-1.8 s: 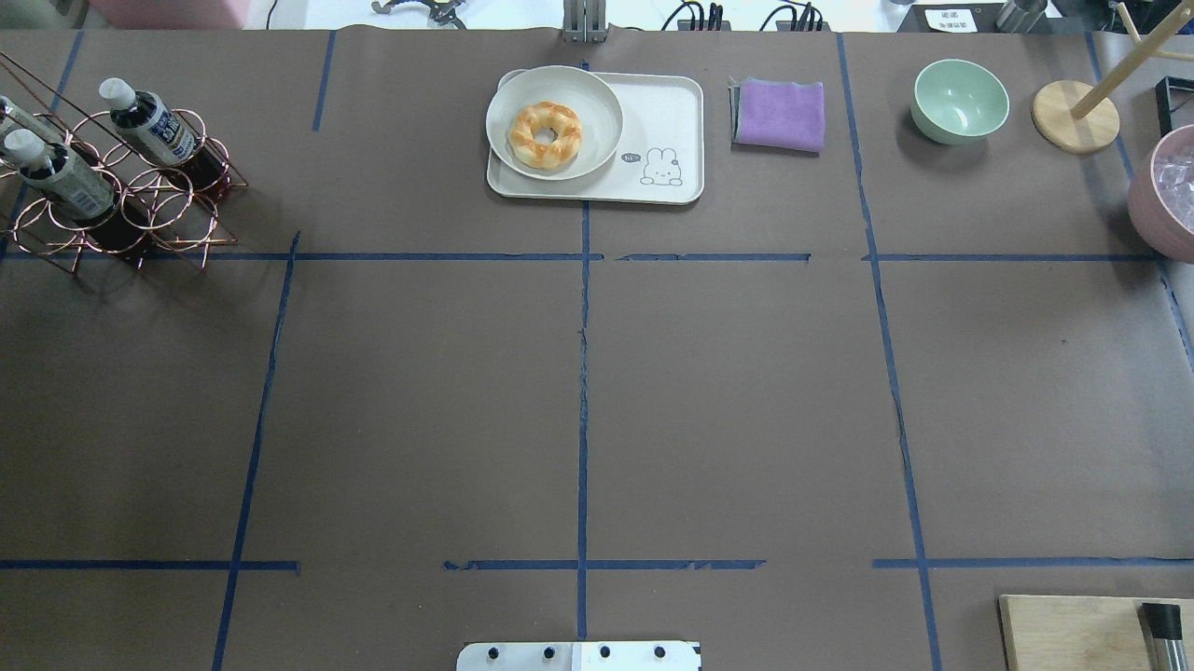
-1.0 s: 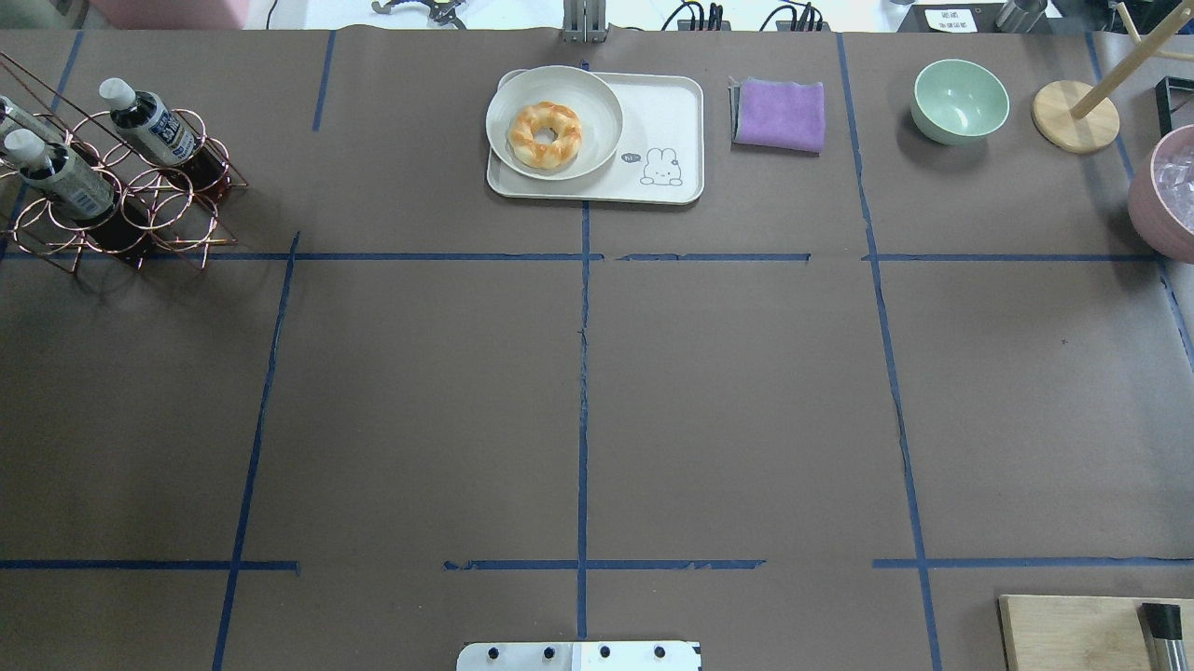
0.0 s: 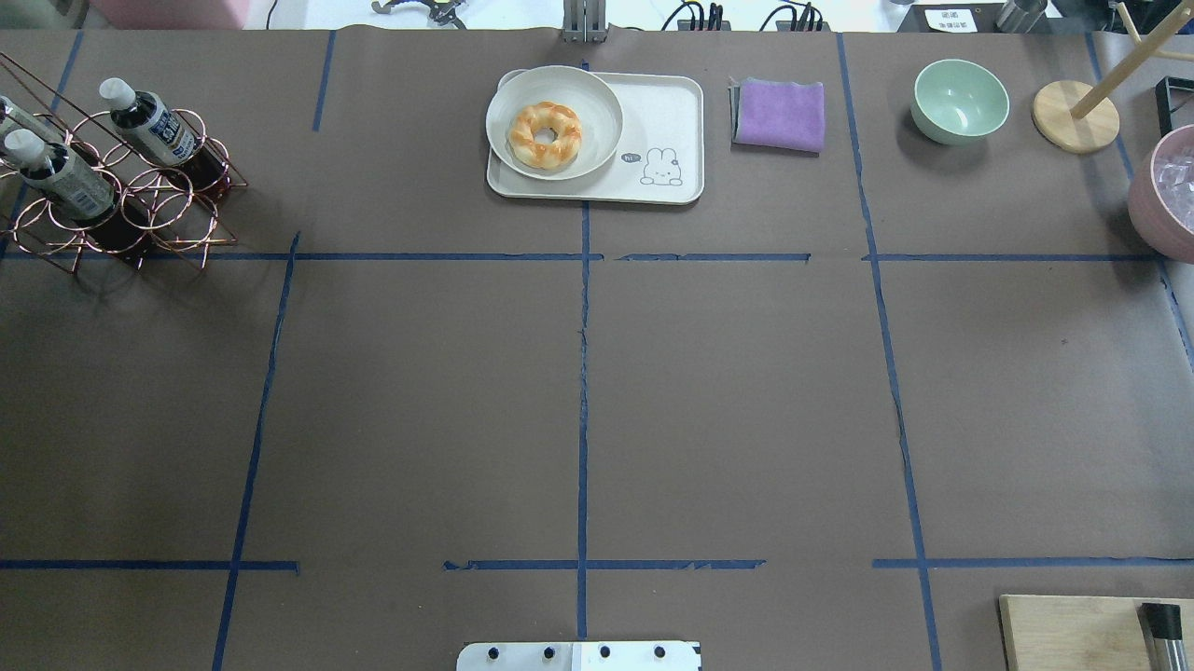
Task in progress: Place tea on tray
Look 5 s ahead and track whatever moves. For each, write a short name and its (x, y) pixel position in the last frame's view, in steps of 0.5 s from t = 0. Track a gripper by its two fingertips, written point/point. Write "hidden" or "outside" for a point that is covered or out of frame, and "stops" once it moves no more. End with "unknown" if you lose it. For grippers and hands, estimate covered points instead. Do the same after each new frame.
robot's left gripper: outside outside outside outside outside outside/(17, 154) outside/(35, 144) outside/(66, 152) (15, 155)/(81, 162) stops

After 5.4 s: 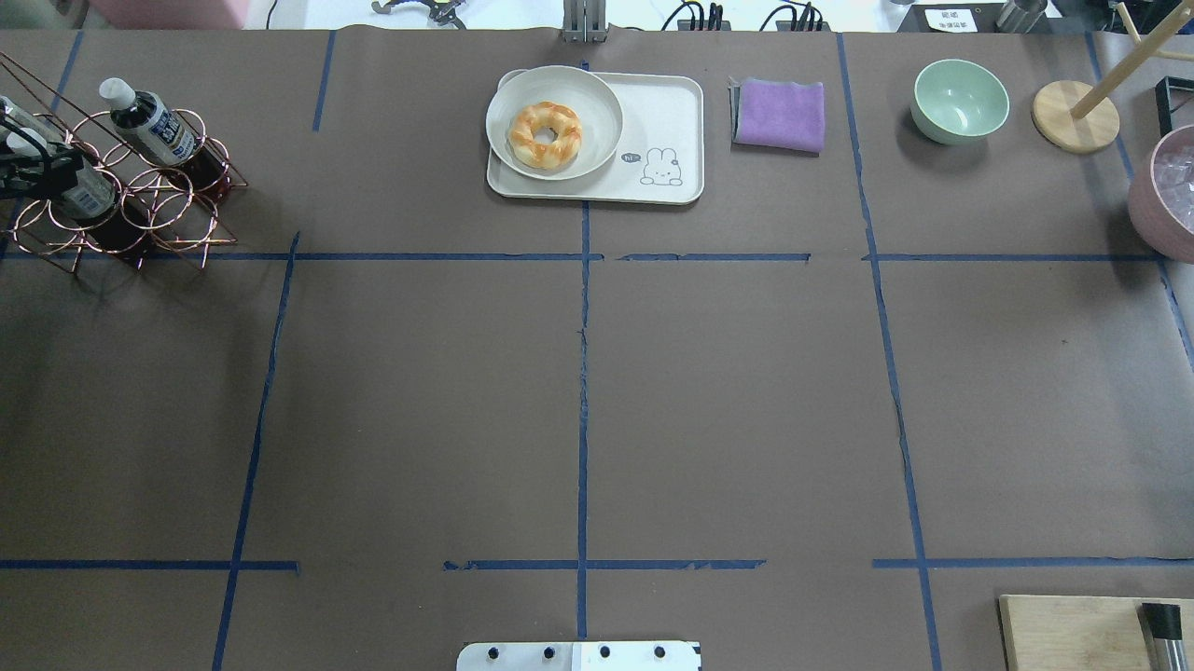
dark tea bottle with white cap: (78, 194) (78, 194) (78, 194) (78, 194) (78, 194) (64, 183) (45, 169) (24, 170) (31, 181) (124, 195) (333, 255)
robot's left gripper: (18, 150)/(79, 160) (9, 148)/(71, 157) outside/(53, 143) outside/(55, 141) (12, 134)/(49, 139) (15, 131)/(43, 135) outside outside outside (32, 97)/(69, 97) (275, 173)/(311, 174)

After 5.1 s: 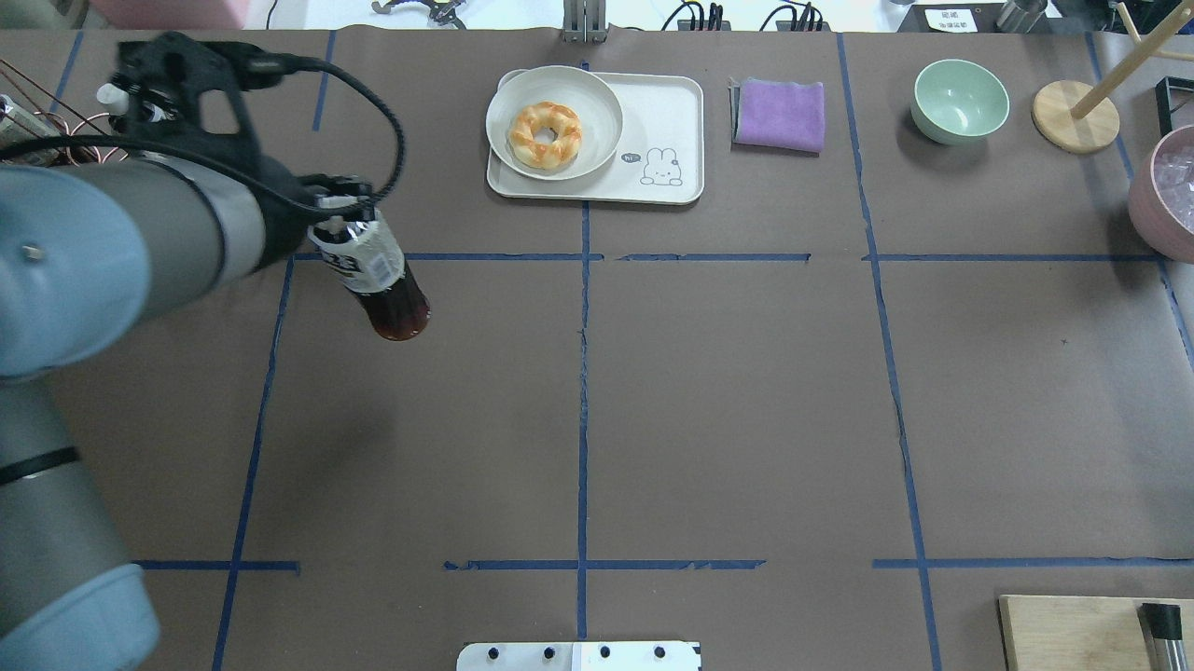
dark tea bottle with white cap: (371, 267) (506, 286) (571, 302) (581, 324) stops
robot's left gripper: (317, 186)/(352, 187) (474, 219)/(506, 218) (537, 237)/(567, 236) (549, 255)/(579, 254) (551, 261)/(590, 260) (532, 258)/(617, 256) (477, 227)/(567, 230) (320, 213)/(411, 225) (128, 207)/(221, 225) outside/(6, 205) outside
robot's right gripper: outside outside outside outside outside outside (1041, 105)/(1117, 123) (857, 138)/(942, 154) (724, 180)/(813, 200) (618, 211)/(708, 227) (561, 245)/(648, 255)

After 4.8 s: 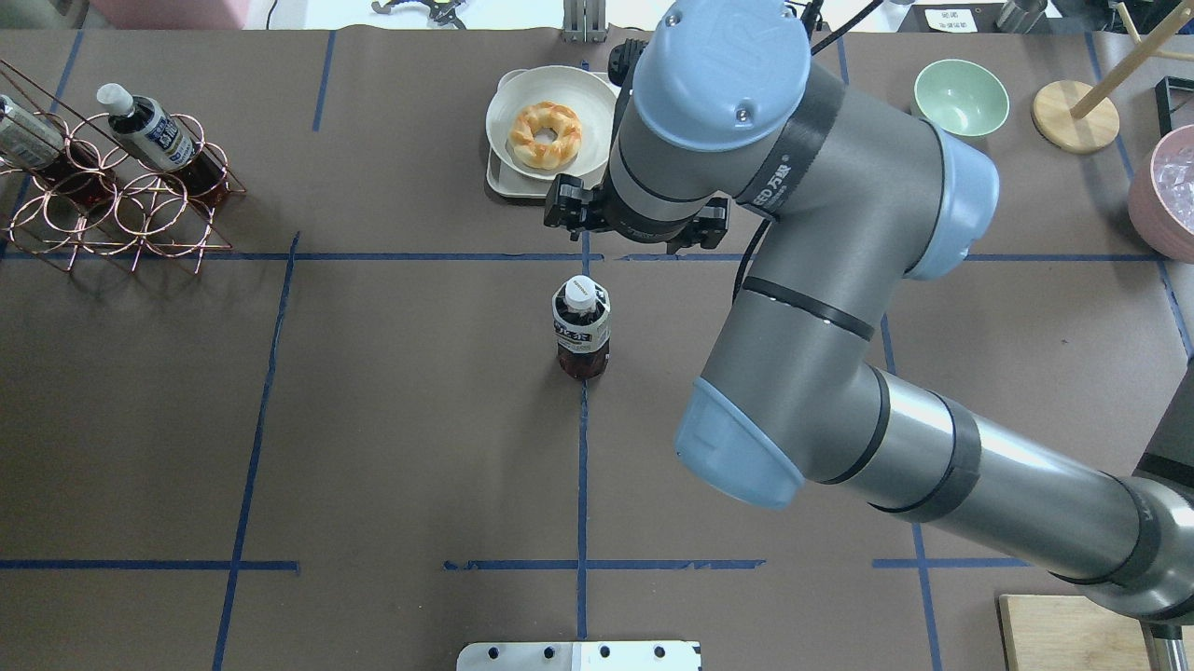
dark tea bottle with white cap: (582, 330) (582, 330) (582, 330) (582, 330) (589, 308) (600, 271) (613, 231) (659, 142) (669, 87) (686, 80) (682, 88)
robot's right gripper: (579, 231)/(667, 243) (543, 264)/(626, 271) (544, 287)/(616, 292) (555, 294)/(608, 297) (561, 295)/(605, 297) (569, 282)/(600, 284) (601, 190)/(634, 193) (653, 97)/(684, 99) (664, 38)/(693, 39) (681, 31)/(708, 33) (673, 37)/(700, 38)

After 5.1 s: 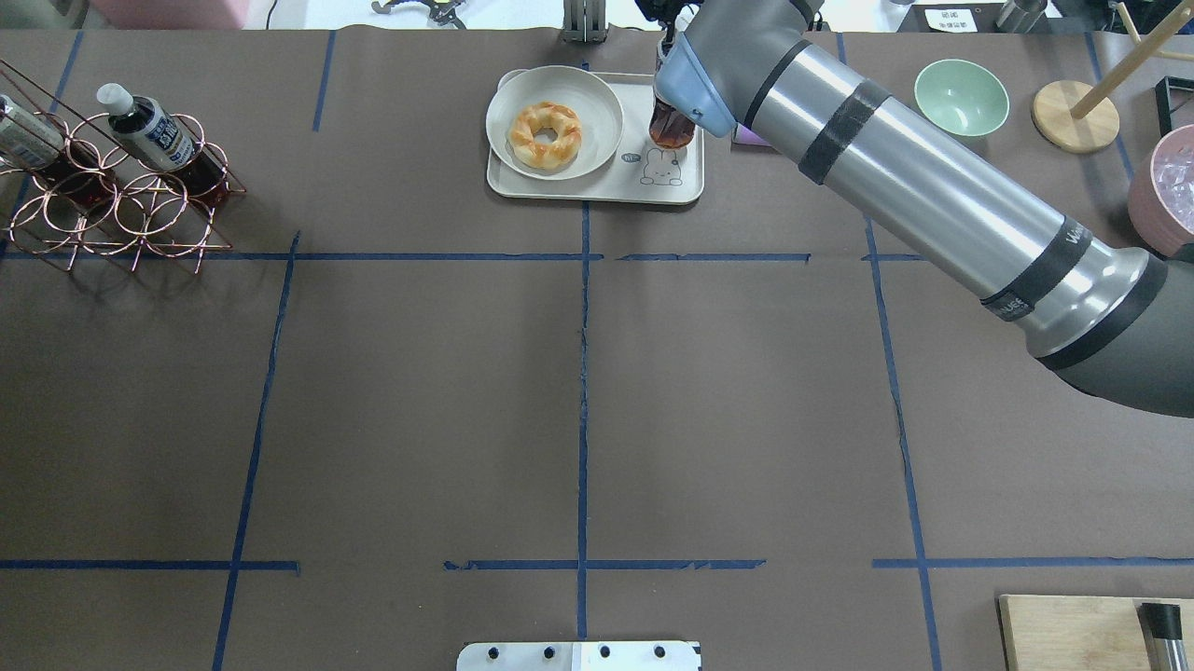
robot's right gripper: (672, 38)/(699, 39) (667, 44)/(694, 45) (666, 48)/(693, 49) (645, 38)/(716, 39) (681, 35)/(760, 41) (845, 135)/(928, 131) (1043, 217)/(1121, 200) outside outside outside outside

